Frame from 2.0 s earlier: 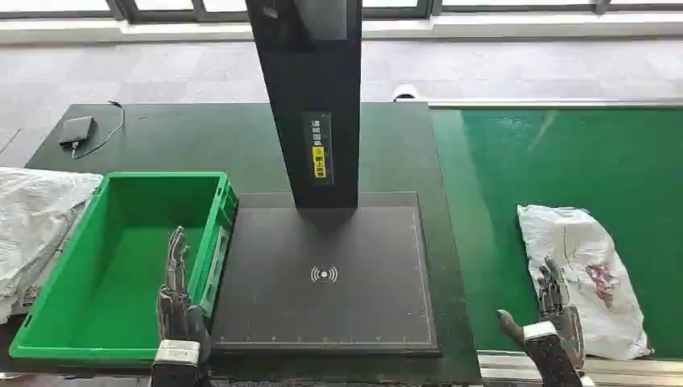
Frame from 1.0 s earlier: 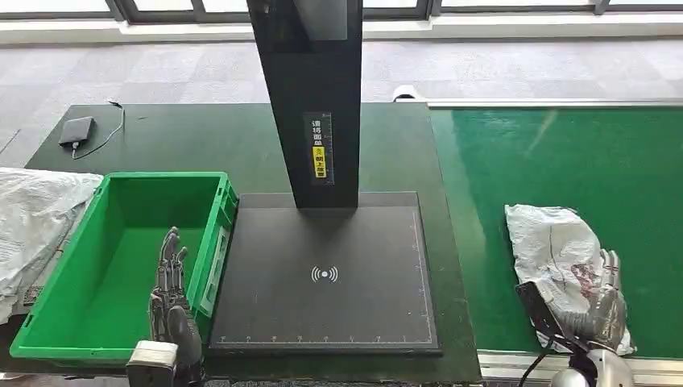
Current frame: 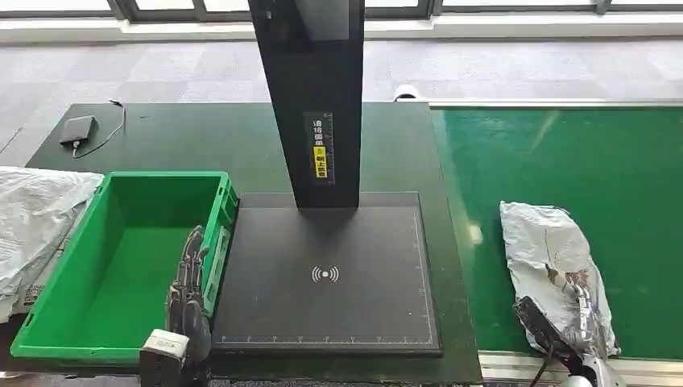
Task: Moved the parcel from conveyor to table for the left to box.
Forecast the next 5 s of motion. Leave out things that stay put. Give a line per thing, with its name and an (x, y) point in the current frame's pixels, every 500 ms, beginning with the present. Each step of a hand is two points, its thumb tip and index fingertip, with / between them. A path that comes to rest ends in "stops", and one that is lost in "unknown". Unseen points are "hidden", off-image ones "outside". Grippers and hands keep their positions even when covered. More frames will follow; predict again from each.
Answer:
white plastic parcel with red print: (557, 277) (543, 277) (529, 278) (538, 265) (635, 244) (403, 210) (350, 217) (282, 230) (263, 257) (264, 257) (271, 256)
long white parcel with red print: hidden hidden hidden hidden hidden (680, 222) (677, 227) (675, 232) (672, 238) (670, 245) (668, 250)
left robot hand: (193, 304)/(198, 227) (195, 306)/(201, 231) (198, 309)/(204, 236) (199, 309)/(205, 239) (194, 307)/(201, 237) (226, 300)/(237, 234) (232, 298)/(242, 231) (225, 295)/(233, 226) (224, 295)/(231, 226) (225, 292)/(228, 226) (258, 300)/(250, 235)
right robot hand: (522, 301)/(572, 278) (523, 307)/(568, 293) (525, 312)/(563, 308) (547, 314)/(572, 304) (598, 305)/(624, 286) (412, 269)/(434, 248) (372, 270)/(387, 246) (334, 263)/(345, 221) (344, 269)/(355, 217) (371, 280)/(367, 223) (437, 294)/(411, 222)

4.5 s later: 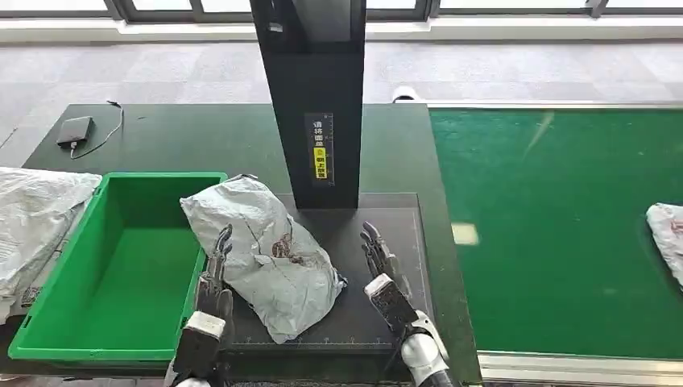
white plastic parcel with red print: (264, 257) (271, 256) (278, 255) (290, 254) (293, 254) (280, 264) (269, 264) (239, 241) (217, 239) (196, 236) (180, 234)
long white parcel with red print: (670, 245) (668, 250) (666, 256) (664, 261) (662, 267) (661, 270) (658, 273) (655, 274) (650, 274) (645, 274) (640, 275)
left robot hand: (225, 292)/(228, 226) (258, 300)/(250, 235) (290, 309)/(271, 245) (321, 313)/(297, 253) (326, 304)/(324, 263) (317, 299)/(319, 284) (311, 295)/(312, 279) (285, 270)/(285, 252) (265, 259)/(263, 242) (245, 248)/(241, 232) (229, 240)/(217, 220)
right robot hand: (371, 280)/(367, 223) (437, 294)/(411, 222) (502, 308)/(454, 221) (554, 317)/(489, 222) (540, 312)/(476, 224) (530, 300)/(468, 219) (528, 300)/(464, 219) (531, 302)/(467, 221) (542, 308)/(478, 225) (552, 314)/(489, 228) (561, 319)/(498, 231)

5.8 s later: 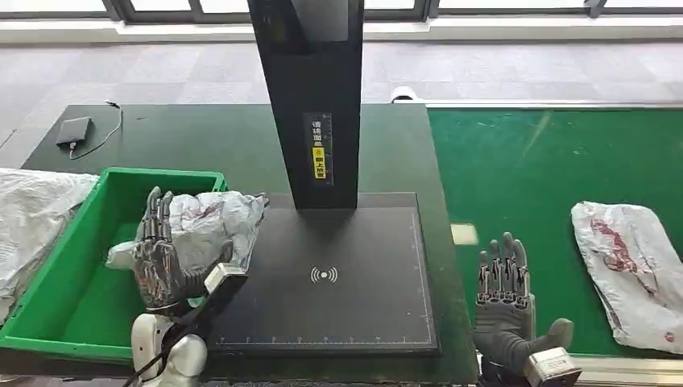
long white parcel with red print: (632, 277) (626, 277) (622, 277) (617, 277) (612, 277) (605, 277) (598, 277) (591, 277) (585, 277) (579, 277) (574, 278)
left robot hand: (228, 243)/(169, 192) (181, 259)/(111, 202) (61, 298)/(48, 236) (83, 313)/(98, 225) (152, 312)/(166, 217) (180, 298)/(188, 213) (190, 287)/(196, 207) (193, 283)/(196, 206) (187, 282)/(188, 205) (170, 283)/(168, 205) (158, 291)/(158, 212)
right robot hand: (565, 321)/(508, 233) (568, 328)/(510, 238) (591, 343)/(542, 249) (587, 336)/(608, 276) outside outside outside outside (523, 278)/(574, 260) (497, 265)/(529, 236) (501, 263)/(533, 240)

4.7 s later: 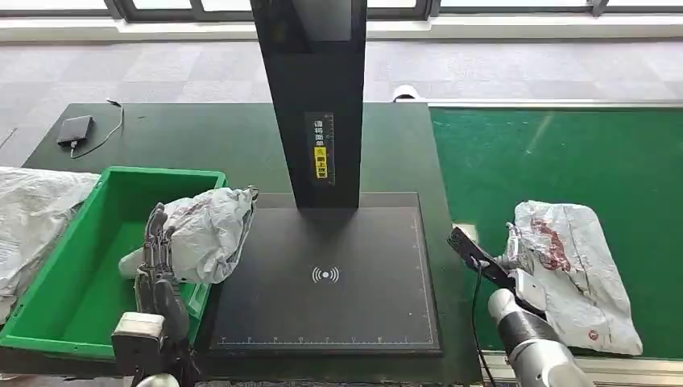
long white parcel with red print: (576, 277) (573, 280) (569, 285) (559, 285) (542, 284) (531, 277) (529, 260) (526, 244) (376, 235) (351, 245) (341, 250)
left robot hand: (163, 283)/(160, 205) (158, 292)/(161, 214) (168, 289)/(180, 215) (176, 282)/(190, 213) (193, 282)/(204, 217) (198, 282)/(208, 218) (186, 283)/(196, 217) (174, 285)/(184, 215) (178, 292)/(190, 219) stops
right robot hand: (487, 260)/(511, 227) (509, 272)/(548, 253) (524, 307)/(580, 289) (525, 323)/(581, 315) (526, 321)/(571, 322) (538, 322)/(578, 324) (567, 326)/(611, 320) (597, 331)/(644, 316) (433, 277)/(461, 260) (417, 289)/(432, 262) (412, 293)/(422, 242)

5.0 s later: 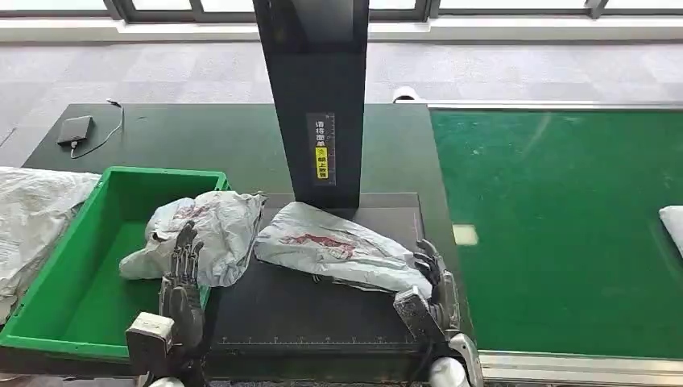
long white parcel with red print: (341, 250) (338, 262) (334, 279) (332, 278) (332, 278) (332, 278) (331, 276) (329, 274) (325, 271) (304, 258) (251, 254)
plump white plastic parcel: (674, 229) (673, 233) (670, 239) (668, 244) (666, 248) (664, 253) (662, 256) (660, 259) (658, 262) (655, 264) (653, 266)
left robot hand: (179, 292)/(190, 222) (175, 291)/(187, 222) (203, 298)/(210, 226) (283, 315)/(273, 239) (330, 328)/(318, 251) (355, 337)/(349, 263) (368, 331)/(364, 279) (370, 318)/(368, 292) (347, 303)/(345, 278) (286, 304)/(280, 257) (207, 347)/(192, 260)
right robot hand: (412, 293)/(422, 242) (404, 307)/(438, 235) (395, 329)/(440, 235) (394, 345)/(433, 236) (387, 349)/(422, 229) (379, 345)/(412, 223) (374, 337)/(404, 217) (369, 327)/(397, 208) (374, 323)/(402, 204) (392, 319)/(417, 202) (411, 315)/(437, 200)

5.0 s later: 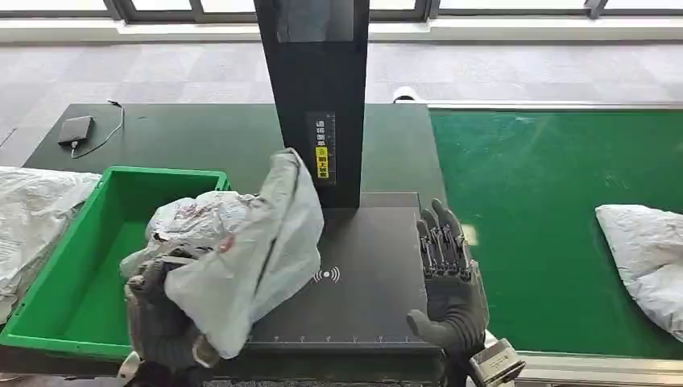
white plastic parcel with red print: (198, 239) (198, 239) (195, 238) (189, 238) (183, 238) stops
long white parcel with red print: (251, 254) (121, 198) (113, 193) (121, 173) (130, 152) (144, 151) (167, 181) (183, 205) (180, 211) stops
plump white plastic parcel: (653, 266) (649, 268) (645, 269) (637, 267) (630, 264) (623, 263) (618, 263) (613, 263) (608, 263) (602, 264) (600, 264)
left robot hand: (207, 347)/(192, 260) (64, 286)/(59, 241) (51, 281)/(51, 233) (85, 226)/(77, 188) (119, 172)/(104, 143) (148, 148)/(123, 119) (171, 171)/(133, 127) (183, 190)/(128, 137) (146, 245)/(129, 163) (99, 324)/(153, 197) (77, 363)/(155, 218)
right robot hand: (411, 315)/(437, 200) (422, 304)/(449, 189) (422, 301)/(452, 188) (434, 296)/(471, 191) (447, 291)/(490, 193) (453, 287)/(500, 195) (450, 285)/(495, 195) (448, 285)/(492, 195) (472, 288)/(519, 207) (510, 293)/(568, 233) (528, 299)/(602, 264)

